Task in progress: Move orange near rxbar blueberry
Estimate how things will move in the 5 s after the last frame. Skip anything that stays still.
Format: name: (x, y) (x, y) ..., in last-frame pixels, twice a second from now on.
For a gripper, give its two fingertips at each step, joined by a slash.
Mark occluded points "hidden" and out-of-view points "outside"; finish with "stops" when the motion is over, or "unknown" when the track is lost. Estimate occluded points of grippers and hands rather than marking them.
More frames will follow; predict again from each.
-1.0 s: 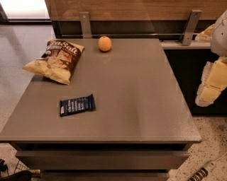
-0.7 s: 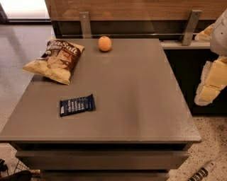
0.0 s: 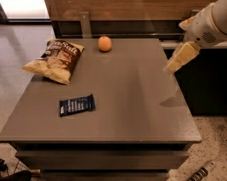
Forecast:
robot gripper: (167, 70)/(180, 25) (141, 52)/(162, 21) (127, 46)/(153, 23) (125, 46)/(150, 23) (118, 46)/(140, 25) (109, 47)/(130, 27) (99, 48)/(121, 30) (97, 46)/(114, 33) (97, 43)/(107, 36) stops

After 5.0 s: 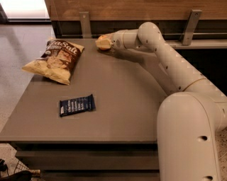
orange: (104, 42) (107, 39) (116, 35) (123, 36) (126, 40) (126, 49) (124, 65) (117, 82) (112, 91) (112, 91) (110, 92)
robot gripper: (96, 42)/(105, 36) (99, 39)/(109, 32) (107, 35)/(117, 27) (114, 36)/(124, 28) (116, 40)/(127, 31) (115, 49)/(127, 40) (113, 66)/(126, 56) (106, 84)/(119, 73) (101, 93)/(115, 82) (99, 95)/(115, 82) (93, 100)/(117, 81)

